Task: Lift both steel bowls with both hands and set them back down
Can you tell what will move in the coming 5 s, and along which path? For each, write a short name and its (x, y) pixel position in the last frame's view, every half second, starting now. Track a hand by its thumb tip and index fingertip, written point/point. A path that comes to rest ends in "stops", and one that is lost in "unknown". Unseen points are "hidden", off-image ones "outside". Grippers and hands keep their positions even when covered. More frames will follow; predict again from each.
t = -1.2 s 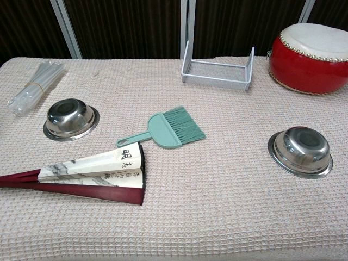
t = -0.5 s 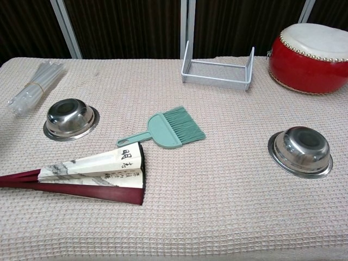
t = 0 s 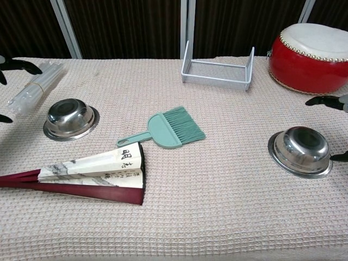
steel bowl: (71, 120) (71, 120) (71, 120) (71, 120) (70, 117) (79, 79) (93, 17) (115, 8) (123, 7) (115, 3) (89, 14)
steel bowl: (300, 152) (300, 152) (299, 151) (299, 150) (298, 146) (299, 115) (283, 38) (213, 8) (168, 7) (176, 4) (208, 24)
left robot hand: (12, 121)/(41, 73) (37, 130)/(69, 85) (49, 132)/(81, 92) (56, 133)/(87, 98) (59, 127)/(83, 97) (71, 88)/(83, 55) (89, 21)/(88, 0) (107, 0)/(109, 0) (117, 0)/(118, 0) (109, 0)/(111, 0) (84, 20)/(86, 0)
right robot hand: (331, 158)/(306, 104) (312, 168)/(287, 119) (308, 170)/(282, 123) (306, 169)/(281, 124) (303, 161)/(281, 119) (302, 129)/(290, 88) (284, 49)/(290, 11) (222, 0)/(224, 0) (174, 0)/(177, 0) (182, 0)/(185, 0) (210, 33)/(216, 1)

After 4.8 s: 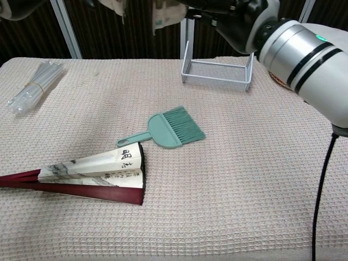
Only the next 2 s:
steel bowl: (114, 1) (70, 49) (62, 102) (67, 118) (70, 120)
steel bowl: (169, 7) (252, 73) (288, 139) (283, 149) (278, 151)
left robot hand: (106, 0)/(108, 0) (63, 60)/(73, 27) (49, 114)/(73, 80) (47, 121)/(72, 79) (40, 110)/(63, 53)
right robot hand: (176, 0)/(179, 0) (255, 89)/(252, 42) (295, 152)/(275, 109) (297, 153)/(276, 102) (302, 142)/(283, 82)

